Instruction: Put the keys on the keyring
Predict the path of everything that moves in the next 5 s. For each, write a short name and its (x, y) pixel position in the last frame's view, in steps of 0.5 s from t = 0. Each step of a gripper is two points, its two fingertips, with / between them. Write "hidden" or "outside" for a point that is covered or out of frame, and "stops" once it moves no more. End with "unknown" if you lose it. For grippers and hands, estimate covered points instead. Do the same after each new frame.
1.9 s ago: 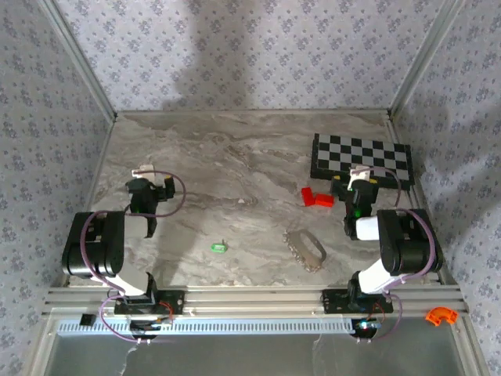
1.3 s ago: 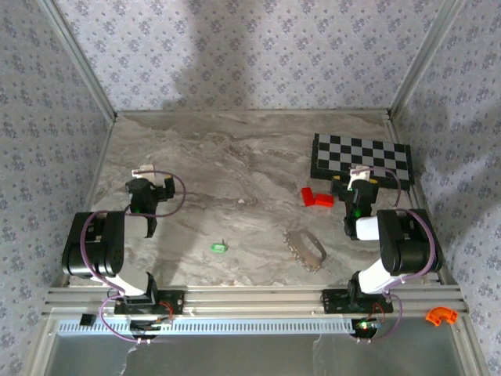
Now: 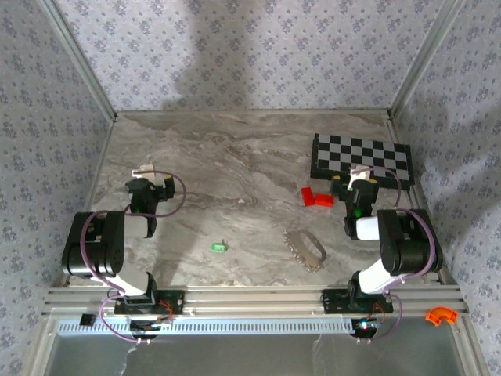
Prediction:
robot's left gripper: (138, 181)/(165, 177) (138, 181)/(165, 177) (138, 181)/(165, 177) (138, 181)/(165, 177) (138, 181)/(165, 177) (140, 173)/(167, 165) (200, 198)/(222, 200) (235, 219)/(253, 228) (244, 217)/(261, 227) (240, 214)/(257, 222) (236, 213)/(254, 220)
robot's right gripper: (340, 178)/(367, 181) (340, 178)/(367, 181) (340, 178)/(367, 181) (340, 178)/(367, 181) (339, 177)/(367, 180) (330, 170)/(361, 173) (307, 210)/(335, 211) (302, 240)/(328, 244) (306, 261)/(331, 269) (303, 265)/(328, 271) (301, 265)/(326, 270)

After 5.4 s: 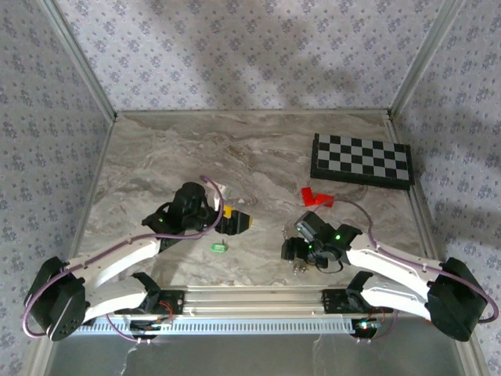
robot's left gripper: (234, 211)/(251, 218) (233, 211)/(250, 219) (236, 221)/(251, 232) (239, 222)/(253, 233) (238, 222)/(253, 233) (237, 220)/(252, 231) (234, 220)/(249, 232) stops
robot's right gripper: (286, 255)/(308, 260) (276, 249)/(297, 254) (300, 258)/(317, 264) (299, 268)/(313, 271) (288, 265)/(301, 268) (271, 259)/(284, 261) (278, 257)/(291, 257) (295, 268)/(305, 268) (293, 270)/(302, 270) (289, 270)/(297, 269) (289, 269)/(294, 269)

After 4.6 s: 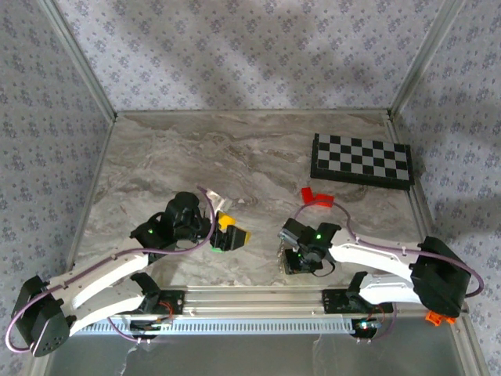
metal keyring plate with small rings: (292, 248) (292, 248) (292, 248) (292, 248) (292, 246) (285, 240) (266, 243) (255, 229) (251, 223) (258, 228) (257, 226)
robot's left gripper: (235, 222)/(249, 233) (235, 222)/(249, 234) (235, 222)/(248, 233) (234, 222)/(248, 233) (233, 221)/(247, 233) (230, 220)/(244, 233) (234, 207)/(243, 225) (230, 198)/(234, 216) (243, 204)/(245, 212) (257, 207)/(258, 214) (252, 206)/(253, 212)
robot's right gripper: (289, 270)/(297, 269) (288, 270)/(294, 269) (289, 270)/(292, 269) (289, 271)/(291, 271) (292, 270)/(292, 270) (286, 246)/(286, 246) (268, 231)/(268, 231) (256, 220)/(256, 220) (260, 214)/(260, 214) (263, 207)/(263, 207) (264, 203)/(265, 203)

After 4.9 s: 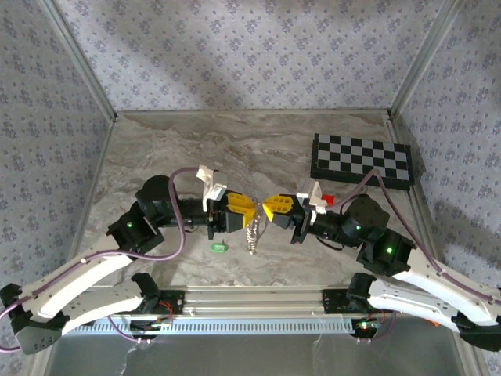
metal keyring plate with small rings: (256, 229) (260, 216) (255, 218) (254, 223) (253, 228) (252, 231) (252, 231) (252, 230) (253, 228) stops
robot's right gripper: (264, 204)/(264, 203) (266, 199)/(266, 199) (262, 205)/(262, 205) (259, 213)/(259, 212) (259, 213)/(259, 213) (258, 213)/(258, 213) (258, 213)/(258, 212) (257, 215)/(257, 214) (257, 215)/(257, 214) (257, 223)/(260, 206) (260, 218)/(265, 204)

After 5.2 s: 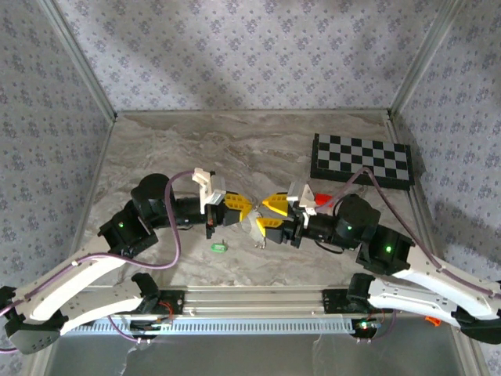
metal keyring plate with small rings: (256, 227) (252, 224) (251, 228) (252, 237) (251, 240) (251, 242) (250, 239) (248, 234) stops
robot's left gripper: (251, 205)/(251, 205) (250, 208)/(250, 208) (248, 213)/(248, 213) (247, 220)/(247, 220) (248, 222)/(248, 222) (247, 224)/(247, 224) (247, 224)/(247, 224) (232, 215)/(235, 230) (241, 213)/(242, 222) (247, 213)/(248, 219) (249, 216)/(249, 216)
robot's right gripper: (257, 219)/(263, 204) (262, 223)/(269, 205) (271, 219)/(276, 204) (261, 228)/(265, 215) (256, 229)/(259, 218) (252, 226)/(253, 221) (251, 224)/(251, 224) (255, 227)/(255, 227) (251, 220)/(251, 220) stops

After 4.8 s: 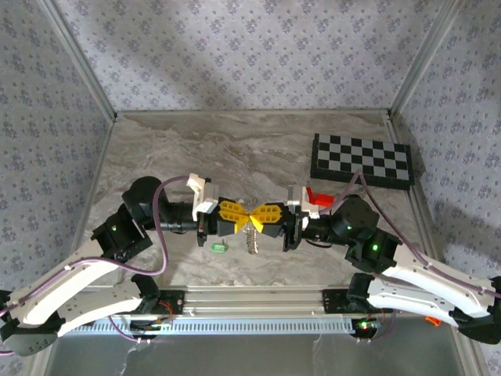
metal keyring plate with small rings: (251, 233) (250, 233) (250, 235) (250, 237) (248, 237) (247, 239) (248, 241) (248, 247) (248, 249) (247, 246) (247, 242)
robot's left gripper: (248, 215)/(249, 217) (249, 216)/(249, 216) (248, 219)/(248, 219) (244, 226)/(244, 227) (243, 228)/(243, 229) (243, 228)/(243, 228) (243, 227)/(243, 227) (240, 218)/(241, 226) (238, 216)/(239, 225) (242, 216)/(242, 224) (244, 221)/(244, 221)
robot's right gripper: (250, 216)/(251, 216) (250, 217)/(250, 217) (250, 221)/(251, 215) (267, 227)/(270, 213) (251, 237)/(255, 218) (248, 228)/(252, 215) (247, 226)/(247, 226) (249, 232)/(249, 231) (246, 225)/(246, 225) stops

